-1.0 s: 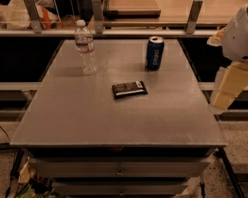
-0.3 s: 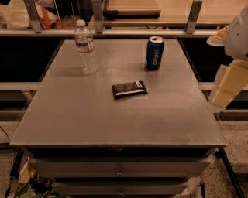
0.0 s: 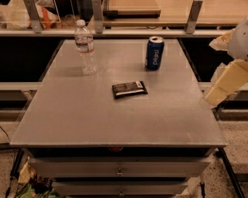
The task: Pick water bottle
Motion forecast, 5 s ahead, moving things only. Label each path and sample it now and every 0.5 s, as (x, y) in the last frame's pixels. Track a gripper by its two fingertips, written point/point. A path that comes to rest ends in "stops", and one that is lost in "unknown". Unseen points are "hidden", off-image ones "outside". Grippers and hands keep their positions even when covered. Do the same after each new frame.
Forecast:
robot gripper with yellow fingers: (205, 104)/(210, 45) (186, 102)/(203, 52) (169, 99)/(193, 54) (155, 95)/(186, 52) (148, 95)/(182, 53) (141, 95)/(178, 54) (132, 88)/(171, 52) (123, 78)/(163, 49) (114, 68)/(156, 45) (102, 59)/(143, 36) (93, 53)/(134, 30)

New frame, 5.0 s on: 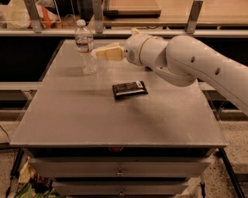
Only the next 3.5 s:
clear plastic water bottle: (86, 48) (86, 48) (86, 48) (85, 48) (84, 48) (84, 43) (84, 29) (84, 20)
robot gripper with yellow fingers: (93, 53)/(134, 30) (90, 56)/(127, 34) (83, 58)/(117, 36) (78, 55)/(103, 37) (73, 53)/(89, 39) (70, 45)/(80, 35) (71, 30)/(79, 20) (72, 19)/(78, 10)

